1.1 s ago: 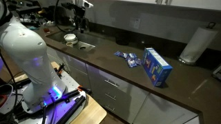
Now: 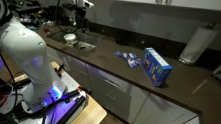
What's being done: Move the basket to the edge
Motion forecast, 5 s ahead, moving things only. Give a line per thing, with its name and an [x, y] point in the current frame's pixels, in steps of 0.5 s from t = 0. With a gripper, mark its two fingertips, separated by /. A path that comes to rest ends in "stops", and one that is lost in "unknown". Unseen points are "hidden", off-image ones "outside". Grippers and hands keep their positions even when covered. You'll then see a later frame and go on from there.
gripper: [83, 32]/[79, 29] [91, 33]/[87, 29] [99, 34]/[95, 29] [107, 36]/[102, 31] [115, 33]/[109, 29] [117, 34]/[111, 31] [120, 35]/[115, 32] [124, 36]/[119, 33] [125, 39]/[121, 36] [124, 40]/[122, 39] [122, 38]/[121, 38]

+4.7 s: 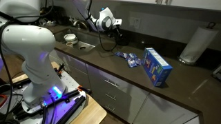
black mesh basket: [122, 38] [119, 37] [116, 37] [114, 39] [111, 40] [104, 40] [99, 40] [100, 42] [100, 44] [99, 47] [100, 48]
gripper: [122, 40]/[121, 39] [121, 36]/[121, 36] [120, 37]/[120, 37] [117, 38]/[117, 38] [114, 37]/[114, 37] [106, 38]/[106, 38] [103, 38]/[103, 38] [104, 40]/[104, 40] [106, 42]/[105, 42] [106, 44]/[105, 43] [106, 43]/[102, 39]

